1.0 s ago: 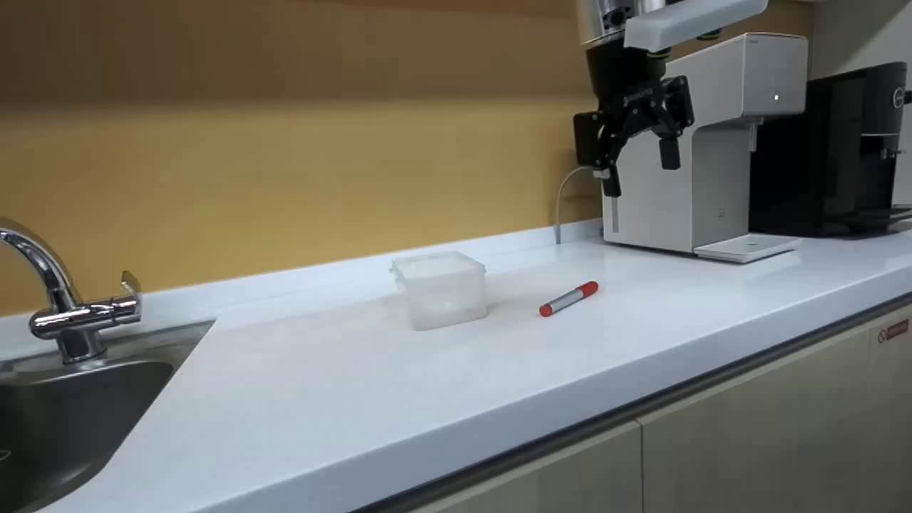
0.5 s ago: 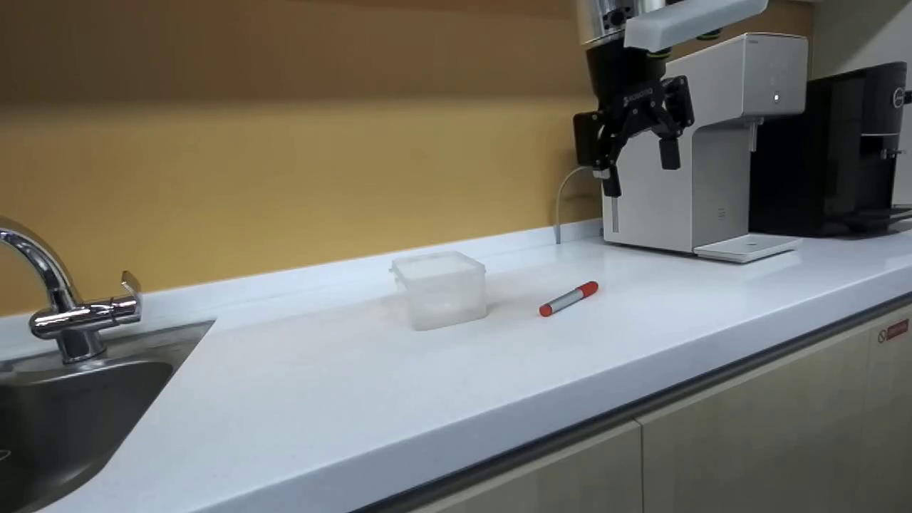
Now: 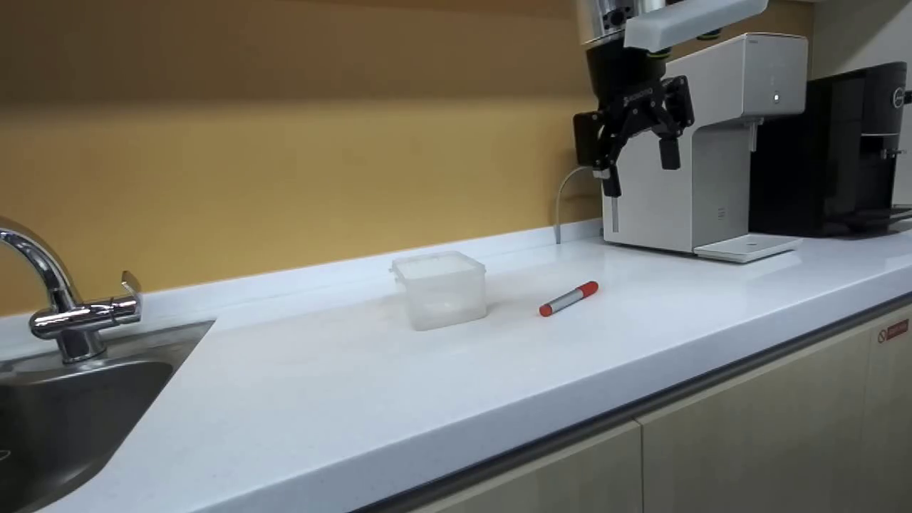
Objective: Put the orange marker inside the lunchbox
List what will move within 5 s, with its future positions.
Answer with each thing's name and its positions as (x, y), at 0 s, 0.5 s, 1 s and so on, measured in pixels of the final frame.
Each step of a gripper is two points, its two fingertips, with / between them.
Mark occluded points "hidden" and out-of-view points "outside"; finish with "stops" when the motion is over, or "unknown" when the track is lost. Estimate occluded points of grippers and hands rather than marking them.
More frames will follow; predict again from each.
orange marker: (569, 298) (569, 298) (569, 298) (569, 298) (569, 298) (569, 298) (568, 298) (566, 299) (557, 276) (540, 232) (490, 203)
gripper: (668, 168)/(615, 194) (675, 163)/(614, 188) (627, 195)/(563, 202) (605, 216)/(544, 217) (602, 241)/(538, 242) (611, 266)/(551, 263) (598, 283)/(546, 279) (579, 296)/(556, 293) (572, 293)/(560, 293) (546, 236)/(534, 237) (484, 201)/(472, 202)

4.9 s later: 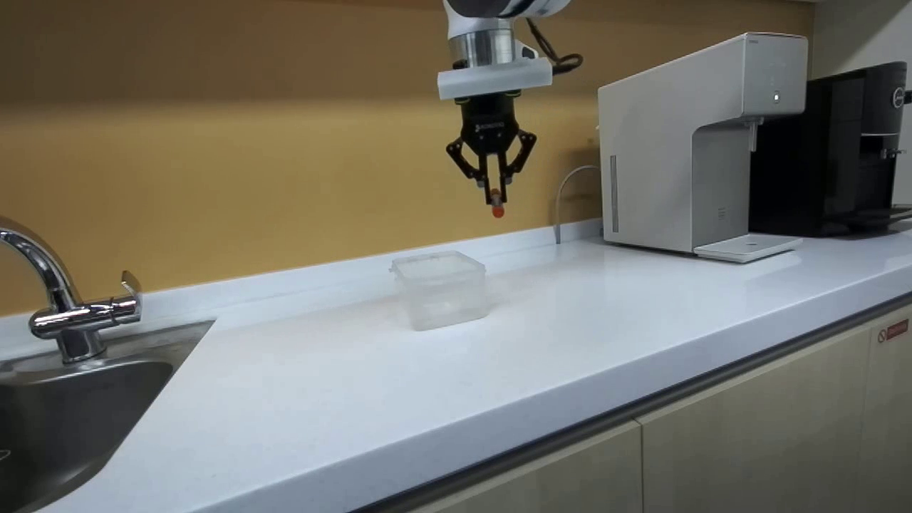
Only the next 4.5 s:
orange marker: (496, 201) (473, 207) (464, 228) (454, 245) (443, 259) (442, 272) (447, 286) (443, 296) (437, 301) (436, 302)
gripper: (501, 202)/(490, 203) (469, 206)/(458, 207) (467, 228)/(456, 229) (458, 246)/(447, 247) (443, 260)/(433, 262) (443, 271)/(433, 273) (450, 286)/(440, 288) (445, 295)/(435, 297) (445, 289)/(419, 295) (440, 248)/(394, 257)

